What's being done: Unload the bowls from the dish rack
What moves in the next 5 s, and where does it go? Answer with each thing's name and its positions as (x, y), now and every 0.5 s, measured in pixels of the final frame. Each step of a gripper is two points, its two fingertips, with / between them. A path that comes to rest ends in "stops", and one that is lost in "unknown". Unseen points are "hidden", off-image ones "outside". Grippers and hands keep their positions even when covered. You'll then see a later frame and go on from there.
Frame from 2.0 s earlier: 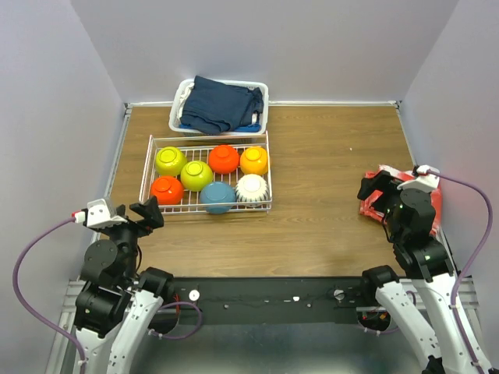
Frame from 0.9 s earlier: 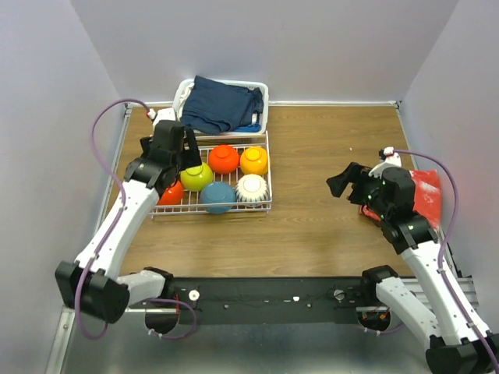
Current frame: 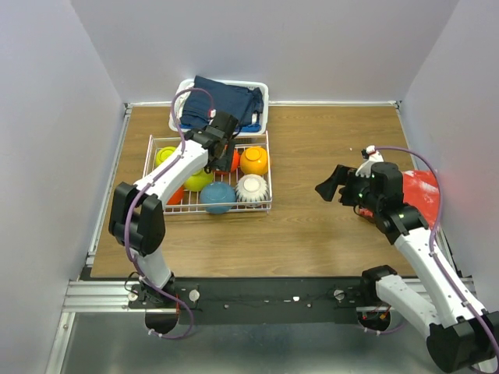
blue bowl: (218, 197) (218, 197) (218, 197) (218, 197) (218, 197) (218, 197) (218, 196) (219, 194) (218, 192) (220, 178) (220, 163)
robot's left gripper: (194, 164)/(219, 169) (192, 174)/(218, 179) (194, 192)/(218, 185) (194, 193)/(215, 182) (198, 197)/(218, 185) (202, 197)/(221, 185) (203, 197)/(220, 186) (204, 194)/(217, 184) (205, 192)/(216, 184) (206, 182)/(216, 173) (206, 170)/(212, 158)
robot's right gripper: (317, 187)/(338, 190) (314, 189)/(336, 190) (312, 190)/(334, 190) (312, 189)/(333, 189) (312, 188)/(334, 188) (313, 187)/(334, 188) (313, 187)/(334, 188) (312, 188)/(334, 189) (310, 188)/(331, 189) (301, 181)/(319, 177) (271, 174)/(290, 157)

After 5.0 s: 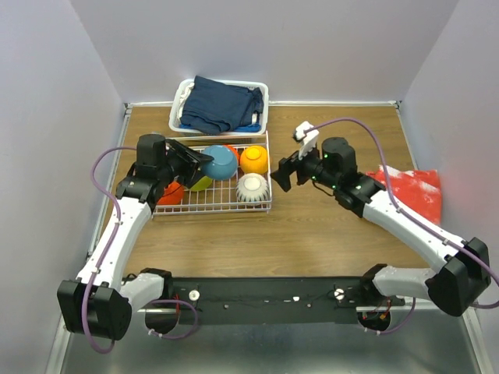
blue bowl: (219, 163) (226, 164) (235, 153) (256, 159) hidden (295, 179) (301, 178) (302, 180) (305, 177) (313, 170) (335, 146)
robot's left gripper: (206, 170)/(212, 158) (214, 173)/(217, 159) (222, 156)/(234, 148) (234, 152)/(249, 158) (270, 162)/(280, 177) (292, 176)/(295, 190) (302, 181)/(302, 193) (302, 183)/(301, 194) (305, 188)/(304, 199) (302, 177)/(307, 199) (286, 175)/(304, 200)
robot's right gripper: (271, 174)/(290, 157) (237, 184)/(253, 158) (236, 187)/(255, 163) (291, 168)/(319, 161) (314, 159)/(339, 163) (313, 152)/(337, 157) (310, 170)/(333, 174) (309, 183)/(327, 184) (316, 188)/(316, 188) (324, 182)/(324, 182) (350, 152)/(350, 152)

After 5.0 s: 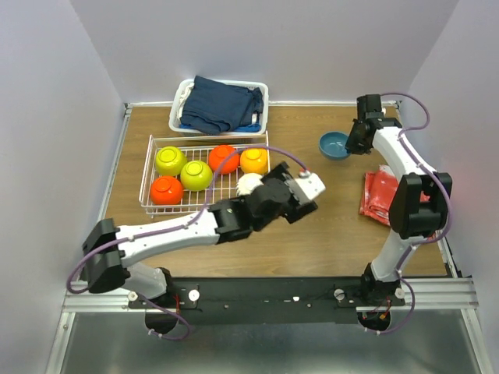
blue bowl: (335, 146) (328, 145) stops
robot's left gripper: (286, 175)/(304, 200) (236, 180)/(261, 188) (220, 183)/(245, 184) (203, 175)/(229, 181) (193, 162)/(217, 173) (191, 163)/(212, 177) (193, 166)/(211, 182) (193, 166)/(211, 181) (192, 167)/(211, 180) (191, 167)/(210, 179) (190, 165)/(208, 177)
robot's right gripper: (350, 152)/(350, 152) (342, 150)/(342, 150) (331, 149)/(344, 155) (332, 137)/(356, 146) (315, 167)/(341, 169) (313, 176)/(337, 175) (312, 178)/(336, 177) (309, 180)/(333, 178) (307, 183)/(330, 180) stops

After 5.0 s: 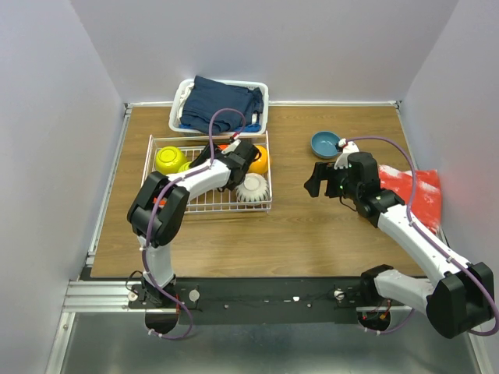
lime green bowl: (193, 175) (192, 171) (193, 173) (192, 171) (195, 165) (206, 156) (234, 159) (251, 159) (262, 155) (286, 152) (320, 160)
robot's left gripper: (190, 165)/(208, 177) (188, 162)/(204, 174) (189, 164)/(205, 177) (189, 165)/(204, 176) (190, 156)/(209, 163) (192, 146)/(213, 145) (224, 159)/(240, 154) (238, 158)/(249, 151) (236, 160)/(250, 156) (194, 152)/(220, 153) (174, 166)/(202, 168)
robot's right gripper: (305, 184)/(328, 181) (305, 185)/(328, 182) (305, 185)/(328, 182) (305, 185)/(328, 182) (304, 185)/(327, 182) (289, 176)/(308, 174) (271, 162)/(284, 165) (256, 165)/(265, 168) (262, 163)/(262, 163) (300, 154)/(300, 154) (335, 170)/(335, 170)

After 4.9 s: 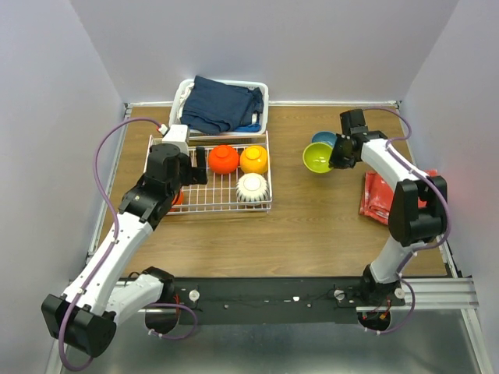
lime green bowl: (318, 157) (325, 168) stops
robot's left gripper: (175, 164)/(204, 166) (173, 172)/(201, 174) (175, 171)/(203, 175) (183, 163)/(210, 165) (163, 183)/(190, 184) (162, 189)/(188, 188) (169, 172)/(195, 173) (163, 183)/(188, 189) (165, 180)/(187, 191) (166, 184)/(185, 196) (163, 184)/(184, 196)
robot's right gripper: (331, 166)/(331, 166) (334, 176)/(339, 179) (333, 154)/(356, 164) (325, 162)/(347, 171) (319, 168)/(339, 175) (316, 168)/(336, 175) (316, 169)/(336, 175) (316, 171)/(336, 177) (316, 173)/(336, 180) stops

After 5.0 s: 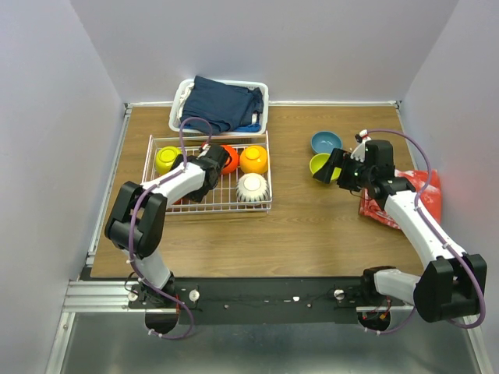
red-orange bowl: (172, 190) (173, 189) (173, 187) hidden (193, 165) (229, 163) (249, 159) (258, 157) (276, 148) (315, 155) (327, 163)
robot's left gripper: (163, 184)/(184, 196) (164, 183)/(184, 192) (171, 179)/(184, 183) (172, 172)/(189, 176) (188, 156)/(208, 155) (224, 159)/(239, 155) (239, 158)/(249, 153) (239, 161)/(250, 157) (193, 162)/(219, 163) (185, 178)/(212, 181) (184, 179)/(210, 182)
robot's right gripper: (315, 175)/(335, 181) (315, 176)/(335, 181) (315, 176)/(335, 181) (308, 179)/(327, 183) (288, 178)/(302, 178) (265, 166)/(275, 168) (253, 165)/(260, 168) (259, 165)/(259, 165) (288, 151)/(288, 151) (329, 162)/(329, 162) (341, 171)/(341, 171)

